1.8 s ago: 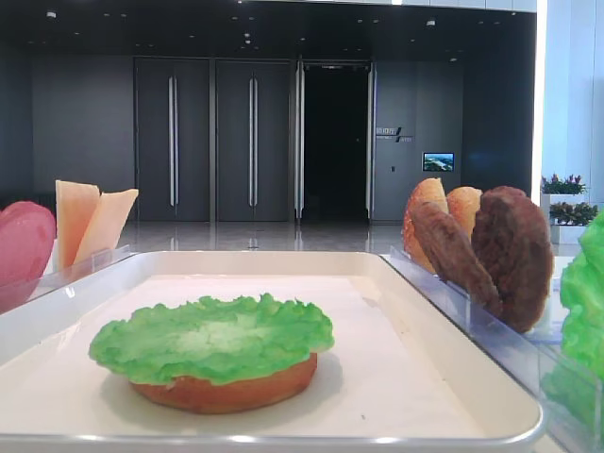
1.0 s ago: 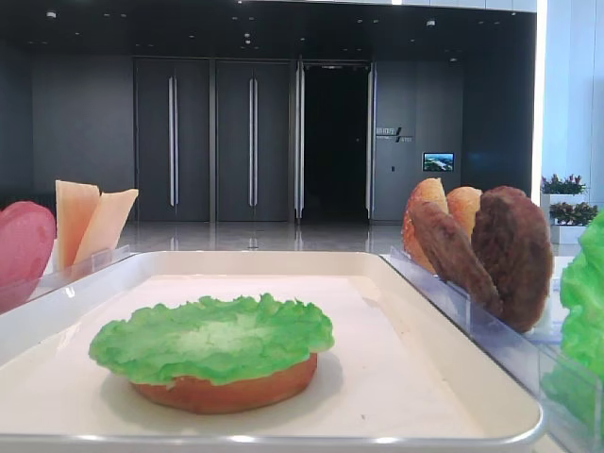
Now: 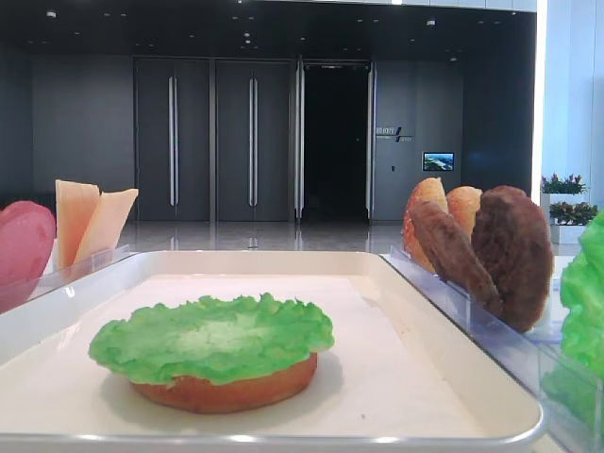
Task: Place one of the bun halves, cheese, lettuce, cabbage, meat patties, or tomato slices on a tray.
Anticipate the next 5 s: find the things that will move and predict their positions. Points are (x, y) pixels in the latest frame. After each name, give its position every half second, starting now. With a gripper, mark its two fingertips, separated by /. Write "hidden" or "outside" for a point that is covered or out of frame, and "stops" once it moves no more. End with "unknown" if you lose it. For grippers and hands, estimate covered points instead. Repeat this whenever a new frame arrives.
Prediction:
red tomato slice: (20, 258) (20, 258) (20, 258) (20, 258) (20, 258) (20, 258) (20, 258) (20, 258) (12, 257) (5, 251) (0, 140)
black gripper: outside outside outside outside (46, 81)/(0, 81) (49, 150)/(0, 148) (44, 210)/(0, 207) (39, 249)/(0, 243) (19, 247)/(0, 243) (0, 245)/(0, 243) outside

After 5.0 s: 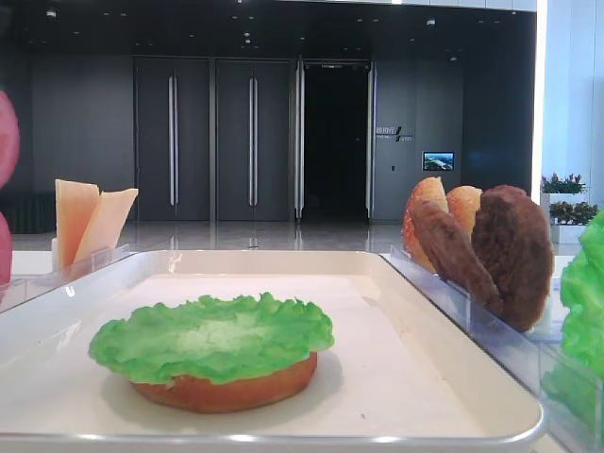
red tomato slice: (0, 140) hidden hidden hidden hidden (146, 192) (229, 186) (247, 139) (210, 109) (192, 143) (199, 215)
black gripper: outside outside outside outside outside (145, 168)/(112, 160) (231, 163)/(200, 159) (240, 111)/(212, 124) (195, 78)/(172, 105) (173, 112)/(154, 143) (182, 189)/(158, 221)

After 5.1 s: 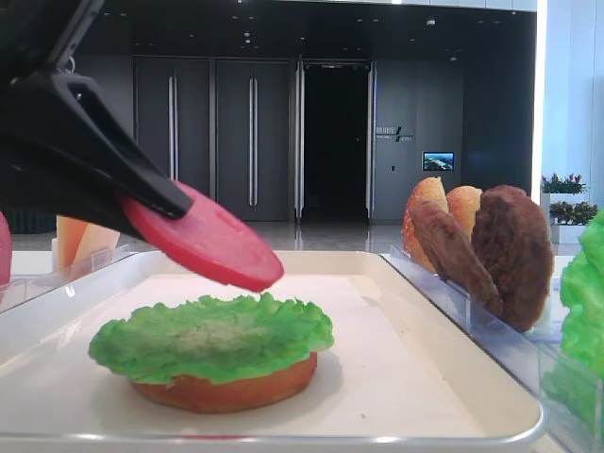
red tomato slice: (200, 234) (226, 249) (225, 258) (217, 270) (203, 288) (194, 301) (188, 317) (185, 327) stops
black gripper: (184, 209)/(159, 241) (210, 226)/(183, 255) (208, 237)/(180, 265) (211, 235)/(170, 282) (222, 219)/(154, 308) (207, 202)/(120, 308) (148, 121)/(66, 220) outside outside outside outside

